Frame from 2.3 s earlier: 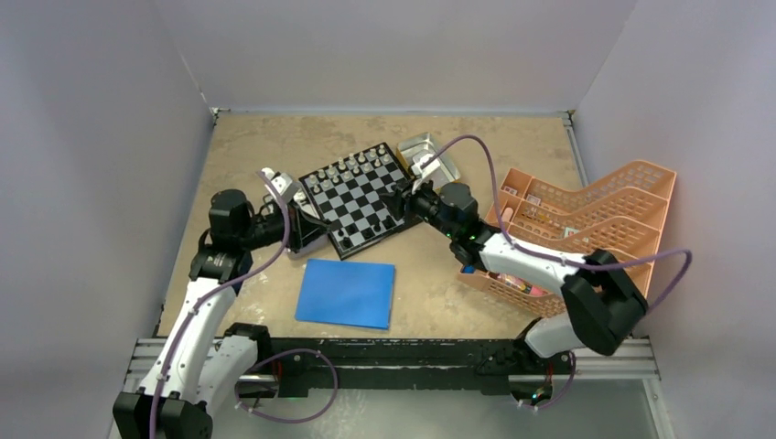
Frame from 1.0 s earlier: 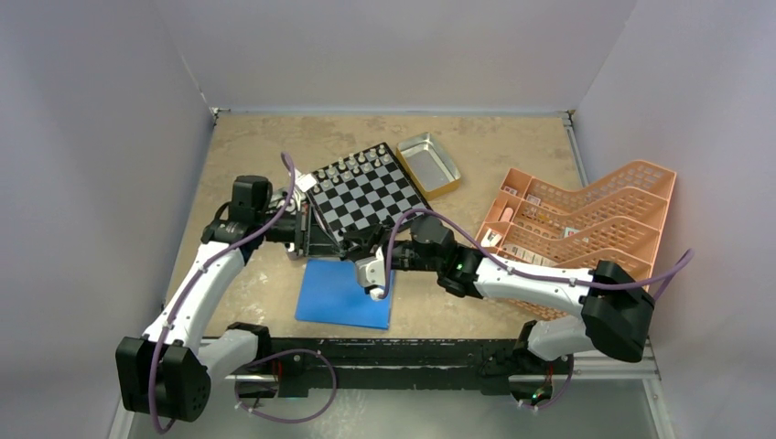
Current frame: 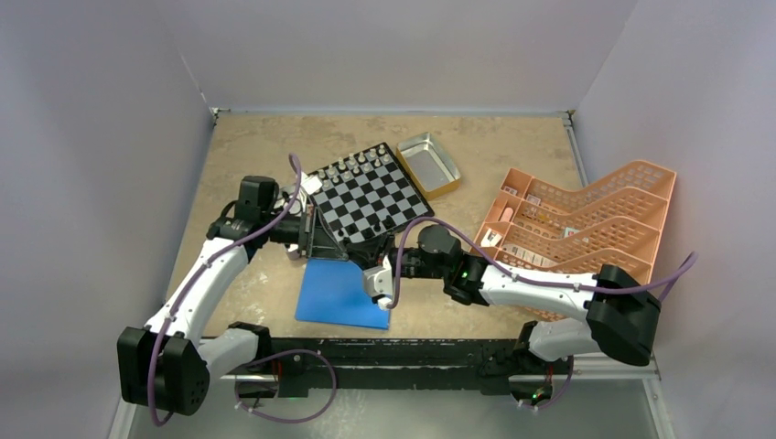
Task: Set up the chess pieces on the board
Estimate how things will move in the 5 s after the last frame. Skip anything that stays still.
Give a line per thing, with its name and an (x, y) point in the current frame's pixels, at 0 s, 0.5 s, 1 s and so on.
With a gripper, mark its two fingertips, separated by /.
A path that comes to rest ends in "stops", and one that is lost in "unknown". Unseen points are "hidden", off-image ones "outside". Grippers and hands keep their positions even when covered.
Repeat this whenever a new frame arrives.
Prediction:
robot's left gripper: (348, 255)/(348, 255) (347, 247)/(349, 247) (340, 227)/(345, 230) (343, 220)/(346, 223) (345, 224)/(347, 226) (345, 228)/(347, 229) (345, 228)/(346, 228) (344, 215)/(346, 216) (362, 205)/(363, 205) (359, 202)/(362, 202) (320, 189)/(329, 190)
robot's right gripper: (346, 256)/(345, 249) (346, 259)/(346, 254) (351, 247)/(353, 242) (347, 237)/(350, 233) (346, 234)/(349, 231) (344, 232)/(346, 228) (343, 233)/(346, 229) (342, 245)/(361, 220) (390, 226)/(419, 205) (398, 220)/(432, 210) (382, 193)/(398, 189)

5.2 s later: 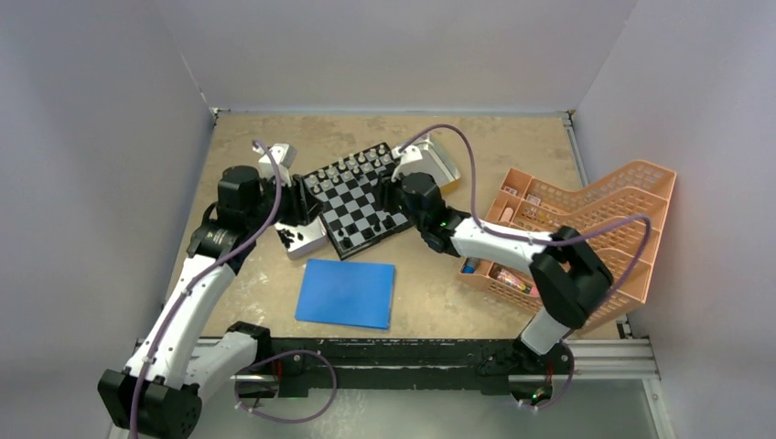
robot's left gripper: (315, 202)/(325, 204) (308, 213)/(319, 216) (308, 213)/(319, 216) (308, 213)/(319, 216) (308, 213)/(319, 216) (308, 214)/(319, 217) (310, 215)/(320, 218) (311, 215)/(322, 219) (312, 215)/(322, 219) (315, 218)/(325, 221) (334, 214)/(341, 213)
robot's right gripper: (372, 187)/(384, 184) (357, 183)/(366, 180) (363, 191)/(371, 188) (363, 190)/(372, 187) (352, 182)/(361, 178) (354, 182)/(366, 181) (354, 186)/(366, 186) (350, 190)/(361, 190) (354, 192)/(361, 192) (362, 198)/(366, 197) (378, 196)/(382, 194)

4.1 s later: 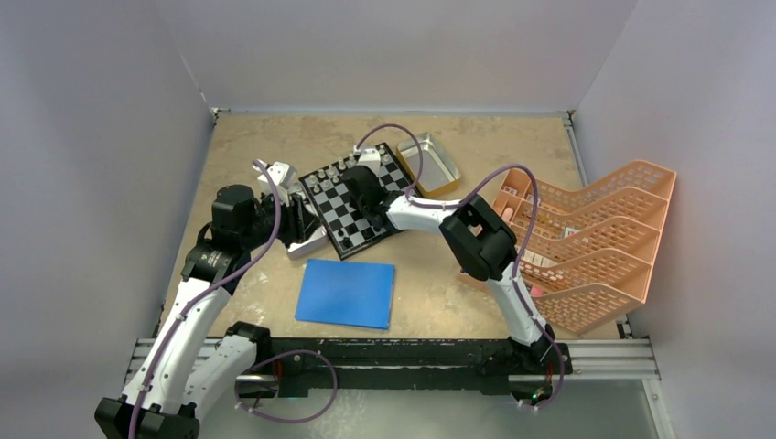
robot's left gripper: (312, 215)/(322, 219) (318, 219)/(327, 222) (337, 202)/(344, 201) (349, 177)/(355, 177) (355, 187)/(360, 189) (370, 197)/(375, 199) (369, 199)/(373, 201) (372, 205)/(373, 206) (373, 206)/(374, 207) (362, 201)/(364, 201) (363, 213)/(365, 213)
robot's right gripper: (355, 192)/(361, 192) (366, 200)/(371, 199) (379, 190)/(383, 188) (376, 205)/(379, 201) (370, 208)/(373, 203) (367, 210)/(371, 206) (367, 211)/(371, 206) (367, 211)/(370, 206) (364, 230)/(385, 199) (381, 216)/(412, 193) (397, 212)/(429, 194)

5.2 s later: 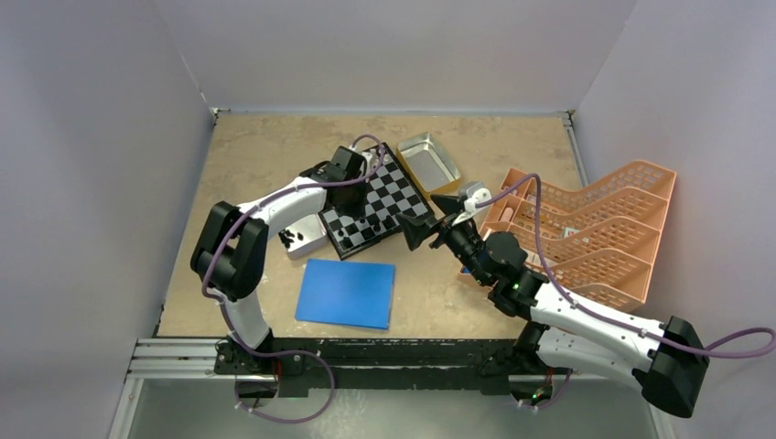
robot's left gripper: (362, 215)/(364, 215) (362, 215)/(364, 215) (362, 217)/(364, 218) (361, 218)/(365, 219) (362, 219)/(365, 219) (360, 220)/(366, 222) (362, 213)/(369, 215) (343, 193)/(352, 194) (283, 190)/(289, 189) (281, 206)/(286, 205) (283, 211)/(291, 209)

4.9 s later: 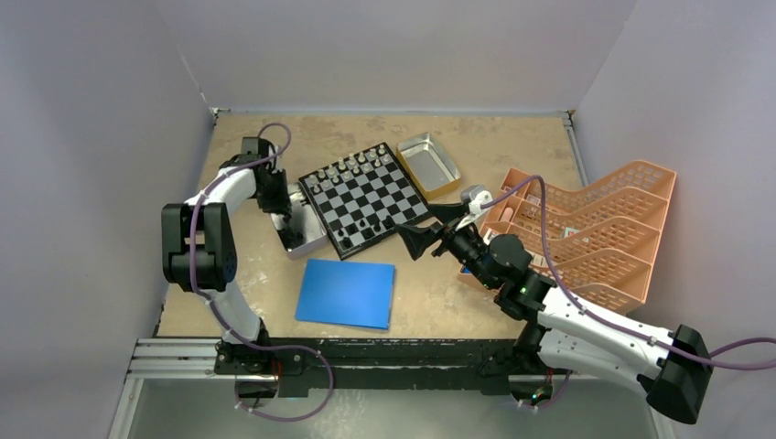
robot's left gripper: (283, 211)/(290, 210) (284, 209)/(291, 207) (287, 215)/(294, 214) (291, 217)/(296, 216) (295, 199)/(301, 198) (317, 196)/(321, 194) (330, 199)/(331, 196) stops
robot's right gripper: (397, 224)/(426, 205) (397, 224)/(426, 205) (398, 224)/(427, 204) (399, 224)/(429, 205) (401, 221)/(430, 205) (373, 212)/(393, 199) (346, 205)/(358, 193) (332, 229)/(344, 214) (331, 220)/(342, 207) (328, 215)/(336, 205) (327, 209)/(330, 206)

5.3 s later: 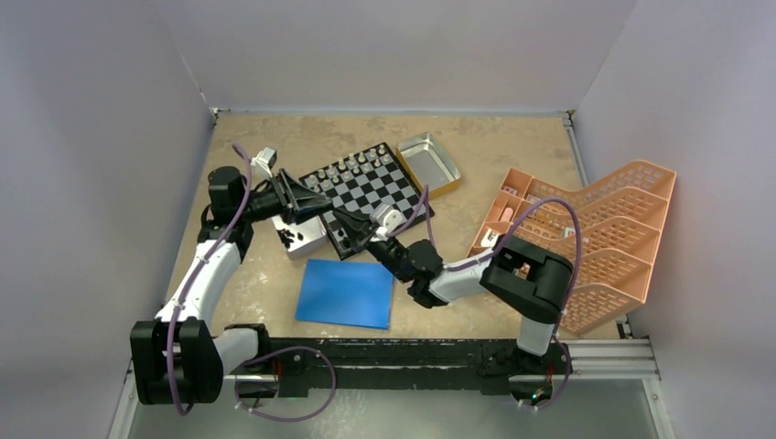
robot's left gripper: (329, 205)/(331, 200) (324, 200)/(330, 195) (343, 204)/(349, 210) (360, 228)/(359, 250) (364, 240)/(362, 261) (365, 239)/(365, 246) (367, 227)/(368, 233) (360, 222)/(365, 247) (339, 227)/(349, 258) (328, 222)/(344, 251) (322, 220)/(340, 248)
robot's right gripper: (334, 209)/(335, 209) (358, 190)/(358, 189) (358, 229)/(359, 228) (370, 238)/(370, 238) (365, 246)/(365, 246) (361, 239)/(361, 239) (362, 223)/(362, 223) (362, 215)/(362, 215) (376, 196)/(376, 196) (410, 196)/(411, 195) (410, 203)/(411, 203)

